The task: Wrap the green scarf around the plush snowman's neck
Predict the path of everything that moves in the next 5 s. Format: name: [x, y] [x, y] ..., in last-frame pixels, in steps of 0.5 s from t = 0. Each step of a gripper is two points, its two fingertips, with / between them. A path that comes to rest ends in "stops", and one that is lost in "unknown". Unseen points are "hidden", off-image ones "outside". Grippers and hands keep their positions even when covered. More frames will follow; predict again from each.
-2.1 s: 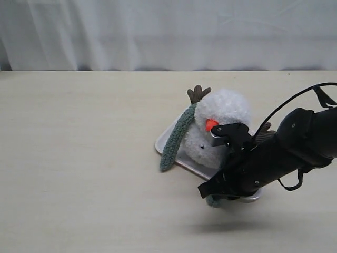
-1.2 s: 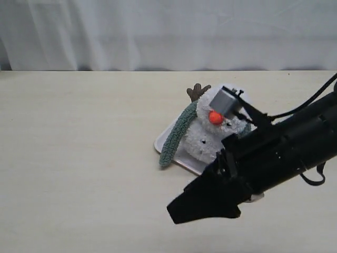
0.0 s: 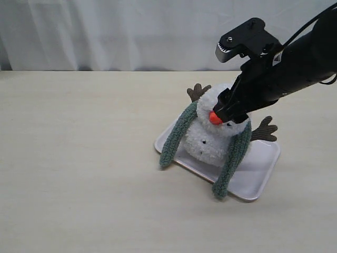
green knitted scarf: [206, 144] [206, 144] [205, 145] [203, 145] [202, 140] [201, 134] [201, 133] [201, 133] [201, 133] [201, 133] [205, 133]
white plush snowman: [217, 125] [217, 125] [215, 125] [210, 123] [207, 119] [205, 115] stops
white rectangular tray: [217, 154] [217, 154] [217, 153] [215, 149] [210, 143] [205, 138] stops
robot's right gripper: [217, 113]/[243, 93] [211, 109]/[237, 91] [216, 112]/[226, 99] [210, 114]/[211, 102] [207, 100]/[208, 89] [207, 88]/[218, 59] [207, 104]/[232, 93] [158, 166]/[184, 151] [147, 162]/[176, 156] [160, 152]/[168, 151] [166, 148]/[168, 148]

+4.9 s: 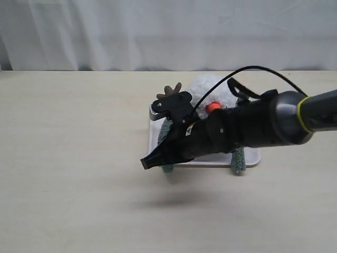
green knitted scarf: [203, 132] [215, 135] [219, 132] [218, 133] [218, 134] [217, 134] [217, 134] [219, 134] [216, 137] [210, 139] [210, 139]
robot's right gripper: [163, 152]/[165, 151] [199, 161]/[201, 160] [211, 150]/[213, 149] [214, 161]/[217, 158] [229, 175]/[247, 158] [242, 147]/[265, 137] [228, 154]/[248, 147] [238, 154]/[249, 151] [237, 157]/[239, 157] [212, 163]/[214, 163] [200, 169]/[224, 169]

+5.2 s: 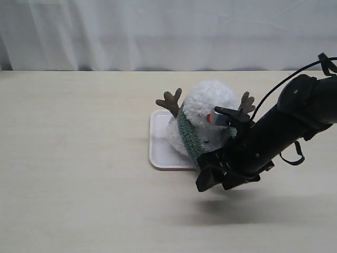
robot's right gripper: [198, 185]/[223, 185] [200, 214]/[219, 212] [225, 143]/[227, 142] [271, 77]/[274, 76] outside outside outside outside outside outside outside

